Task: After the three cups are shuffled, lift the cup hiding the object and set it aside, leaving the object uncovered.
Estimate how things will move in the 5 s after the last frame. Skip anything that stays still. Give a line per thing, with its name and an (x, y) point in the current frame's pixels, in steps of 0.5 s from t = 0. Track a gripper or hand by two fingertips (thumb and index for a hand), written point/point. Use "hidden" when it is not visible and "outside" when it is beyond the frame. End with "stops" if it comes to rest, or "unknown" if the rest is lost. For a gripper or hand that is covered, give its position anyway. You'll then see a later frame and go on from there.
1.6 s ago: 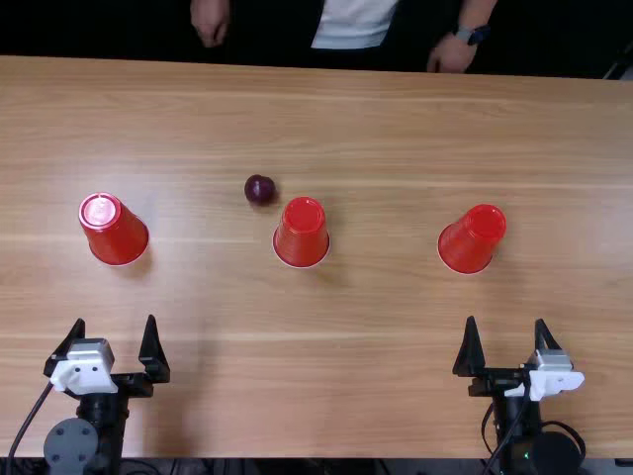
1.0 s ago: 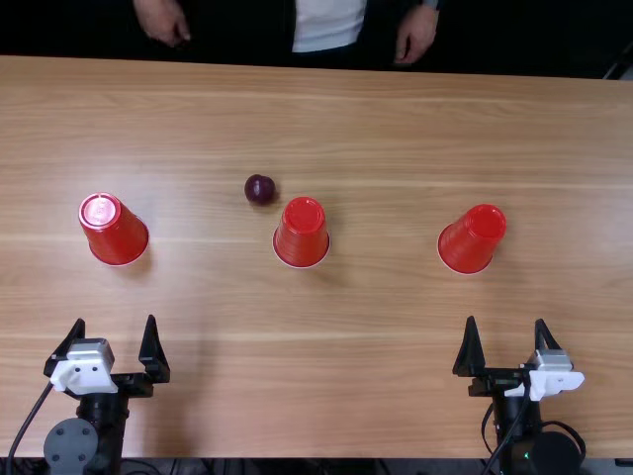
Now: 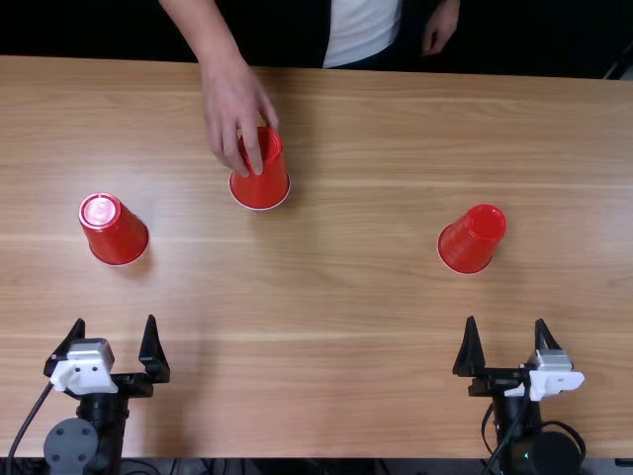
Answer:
red plastic cup: (114, 230) (114, 230) (114, 230) (113, 237) (283, 299) (400, 281) (471, 235) (470, 234) (469, 234) (431, 221) (343, 197)
red plastic cup: (259, 169) (285, 207) (308, 240) (308, 240) (308, 240) (308, 240) (308, 240) (308, 240) (308, 240) (340, 252) (415, 274)
red plastic cup: (472, 239) (472, 239) (472, 239) (472, 239) (340, 192) (231, 200) (155, 228) stops
hand on the left: (276, 129)/(258, 172) (304, 166)/(287, 210) (308, 196)/(293, 240) (164, 176)/(146, 220) (295, 243)/(294, 277) (411, 232)/(416, 260) (467, 182)/(471, 207) (332, 125)/(335, 147) (255, 110)/(258, 134) (346, 191)/(351, 225) (398, 199)/(403, 234)
hand on the right: (425, 51)/(432, 53) (427, 52)/(434, 55) (432, 66)/(440, 73) (459, 167)/(473, 199) (345, 149)/(351, 173) (237, 157)/(231, 175) (176, 175)/(162, 191) (312, 127)/(316, 150) (426, 115)/(444, 146) (437, 161)/(450, 193) (387, 125)/(387, 151)

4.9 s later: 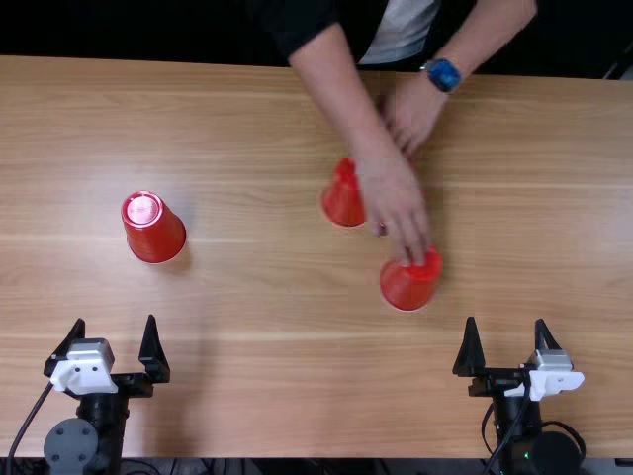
red plastic cup: (348, 192) (329, 210) (310, 228) (298, 239) stops
red plastic cup: (410, 278) (426, 264) (442, 250) (452, 240) stops
hand on the left: (420, 220)/(425, 257) (338, 142)/(343, 171) (255, 64)/(261, 84) (196, 24)/(197, 36) (188, 56)/(178, 60) (205, 53)/(195, 59) (210, 48)/(201, 54) (206, 52)/(197, 57) stops
hand on the right: (381, 134)/(381, 161) (403, 101)/(403, 122) (425, 68)/(426, 83) (430, 48)/(431, 59) (404, 56)/(406, 64) (410, 60)/(415, 65) stops
robot's left gripper: (87, 321)/(153, 317) (87, 321)/(153, 317) (87, 321)/(153, 317) (87, 321)/(153, 317) (86, 321)/(152, 317) (99, 317)/(166, 323) (47, 281)/(130, 285) (40, 261)/(123, 260) (49, 260)/(127, 257) (61, 270)/(137, 268) (62, 268)/(137, 266)
robot's right gripper: (471, 316)/(538, 317) (471, 316)/(538, 317) (471, 316)/(537, 317) (471, 316)/(537, 317) (471, 316)/(537, 317) (484, 313)/(556, 314) (504, 279)/(585, 277) (505, 249)/(584, 246) (495, 243)/(569, 240) (475, 246)/(543, 242) (460, 221)/(523, 217)

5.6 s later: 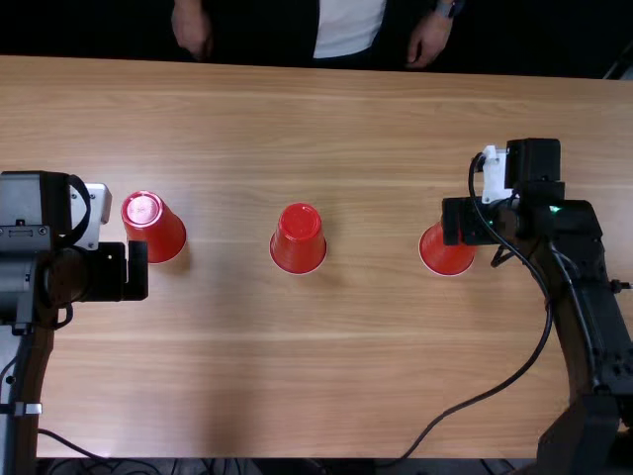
red plastic cup: (452, 240) (452, 240) (452, 240) (461, 234) (490, 220) (531, 248) (534, 281) stops
hand on the left: (210, 53)/(201, 59) (210, 54)/(201, 60) (210, 54)/(201, 60) (210, 54)/(201, 60) (211, 55)/(201, 60) (212, 55)/(202, 60) (213, 55)/(203, 60) (216, 54)/(207, 60) (238, 49)/(227, 48) (232, 42)/(222, 39) (223, 46)/(211, 39)
hand on the right: (410, 61)/(413, 67) (411, 61)/(414, 67) (412, 60)/(414, 66) (412, 59)/(414, 65) (412, 60)/(414, 66) (414, 60)/(418, 68) (417, 60)/(426, 69) (418, 60)/(421, 67) (438, 58)/(440, 60) (438, 52)/(448, 48) (414, 45)/(426, 44)
robot's left gripper: (69, 266)/(143, 265) (69, 265)/(143, 264) (69, 265)/(143, 264) (69, 265)/(143, 264) (69, 265)/(143, 264) (69, 264)/(143, 263) (69, 264)/(143, 263) (69, 264)/(143, 263) (69, 264)/(143, 263) (68, 265)/(142, 264) (55, 277)/(135, 277)
robot's right gripper: (444, 215)/(503, 210) (441, 224)/(498, 219) (443, 226)/(478, 222) (446, 216)/(482, 214) (497, 201)/(535, 204) (541, 237)/(578, 248) (529, 261)/(564, 271) (520, 260)/(570, 274) (523, 199)/(588, 210) (443, 239)/(507, 238) (459, 249)/(529, 248)

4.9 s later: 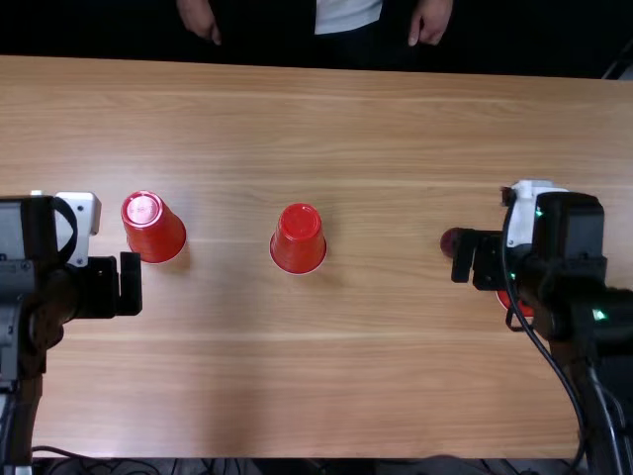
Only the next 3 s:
hand on the left: (219, 44)/(207, 37) (236, 53)/(223, 44) (250, 60)/(238, 52) (254, 56)/(241, 50) (258, 59)/(245, 54) (260, 57)/(248, 53) (278, 59)/(266, 56)
hand on the right: (411, 45)/(423, 42) (426, 49)/(437, 52) (452, 60)/(460, 63) (449, 66)/(455, 70) (451, 58)/(458, 62) (451, 46)/(462, 62) (464, 57)/(477, 69)
robot's left gripper: (59, 270)/(137, 269) (59, 324)/(138, 324) (75, 373)/(148, 373) (79, 343)/(149, 342) (88, 314)/(156, 318) stops
robot's right gripper: (453, 238)/(520, 237) (468, 295)/(540, 293) (484, 336)/(555, 340) (494, 325)/(567, 331) (489, 311)/(561, 313) (465, 317)/(531, 314) (464, 317)/(531, 314)

